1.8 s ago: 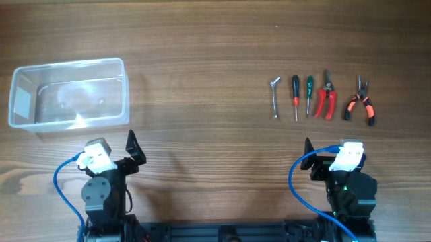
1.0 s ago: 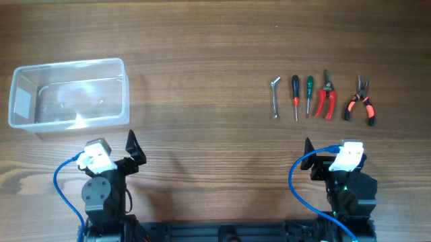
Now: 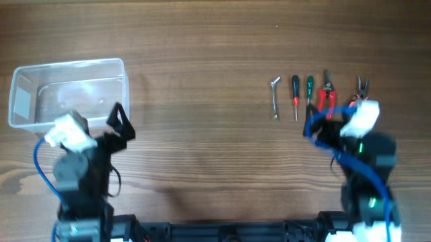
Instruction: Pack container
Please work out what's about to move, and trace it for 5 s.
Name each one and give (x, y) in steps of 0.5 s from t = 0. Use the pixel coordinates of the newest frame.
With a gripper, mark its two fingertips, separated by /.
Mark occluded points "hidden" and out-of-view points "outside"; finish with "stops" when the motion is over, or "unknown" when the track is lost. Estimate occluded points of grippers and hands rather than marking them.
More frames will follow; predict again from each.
clear plastic container: (69, 94) (69, 94) (69, 94) (69, 94) (69, 94) (69, 96) (69, 100) (76, 84) (132, 83) (182, 86) (187, 87)
left gripper: (118, 103)/(73, 111) (106, 53)/(72, 42) (123, 63)/(92, 56) (144, 82)/(112, 83) (146, 81)/(114, 83) (138, 81)/(121, 82) (133, 83)/(126, 84) (142, 67)/(137, 67) (197, 77)/(191, 76) (243, 89)/(238, 87) (246, 89)/(241, 87)
right gripper: (309, 105)/(352, 103) (306, 60)/(344, 65) (317, 58)/(351, 67) (328, 66)/(360, 76) stops

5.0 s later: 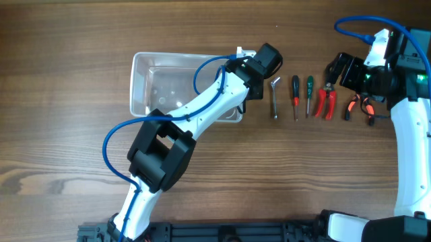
orange and black pliers: (361, 101) (361, 101) (361, 101) (361, 101) (361, 101) (361, 101) (361, 101) (361, 101) (363, 101) (364, 100) (352, 90)
left gripper: (246, 89)/(241, 87) (258, 84)/(237, 81) (257, 79)/(229, 73) (189, 62)/(159, 54) (54, 51)/(30, 29) (50, 53)/(25, 31) (46, 55)/(21, 34) stops
right gripper: (327, 69)/(358, 79) (327, 68)/(358, 78) (327, 68)/(358, 78) (339, 72)/(370, 81) (375, 87)/(403, 99) (371, 92)/(395, 102) (367, 97)/(388, 104) (365, 101)/(382, 105) (367, 103)/(379, 106) (369, 103)/(377, 105) (359, 93)/(366, 95)

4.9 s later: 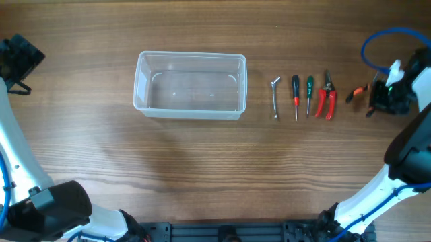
orange and black pliers: (367, 94) (258, 67) (194, 76) (200, 83) (209, 83) stops
right gripper: (372, 96)/(380, 99) (271, 71)/(276, 68) (210, 77)/(213, 71) (214, 82)/(215, 76) (220, 82)/(221, 74) (255, 76)/(265, 69) (315, 69)/(337, 72) (326, 86)/(350, 91) (327, 92)/(347, 96) (328, 96)/(344, 99) (329, 97)/(342, 100)

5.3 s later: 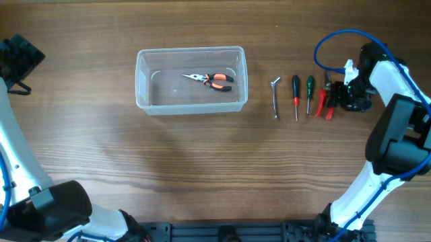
red-handled snips: (327, 95) (327, 96) (327, 96) (298, 83) (223, 76) (164, 71) (171, 76) (178, 80) (180, 82) stops
right gripper: (329, 98)/(340, 100) (329, 98)/(337, 99) (329, 98)/(336, 98) (303, 85)/(310, 84) (237, 81)/(240, 76) (184, 78)/(185, 71) (188, 80)/(190, 72) (191, 82)/(195, 72) (257, 50)/(276, 47) (320, 36)/(346, 39) (311, 68)/(329, 71)

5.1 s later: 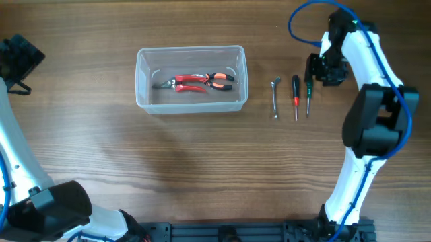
green screwdriver: (309, 95) (309, 95) (311, 95) (312, 96) (312, 96) (297, 56) (230, 32) hidden hidden (170, 101) (170, 101)
right gripper: (306, 75)/(323, 77) (306, 77)/(320, 79) (309, 81)/(318, 83) (310, 84)/(317, 85) (310, 85)/(317, 86) (299, 52)/(305, 51) (217, 66)/(221, 59) (169, 92)/(169, 85) (169, 76)/(174, 66) (209, 56)/(220, 48) (290, 39)/(308, 41)

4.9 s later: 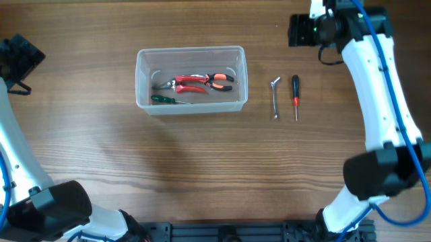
black and red screwdriver: (296, 96) (296, 96) (296, 96) (296, 96) (297, 97) (297, 52) (275, 20) hidden hidden (203, 96) (203, 96)
right gripper: (290, 35)/(308, 36) (291, 56)/(307, 58) (292, 72)/(305, 74) (292, 81)/(302, 82) (293, 86)/(301, 86) (293, 42)/(301, 42) (254, 41)/(258, 34) (196, 88)/(196, 81) (218, 79)/(222, 73) (270, 35)/(285, 30) (305, 27)/(323, 28)

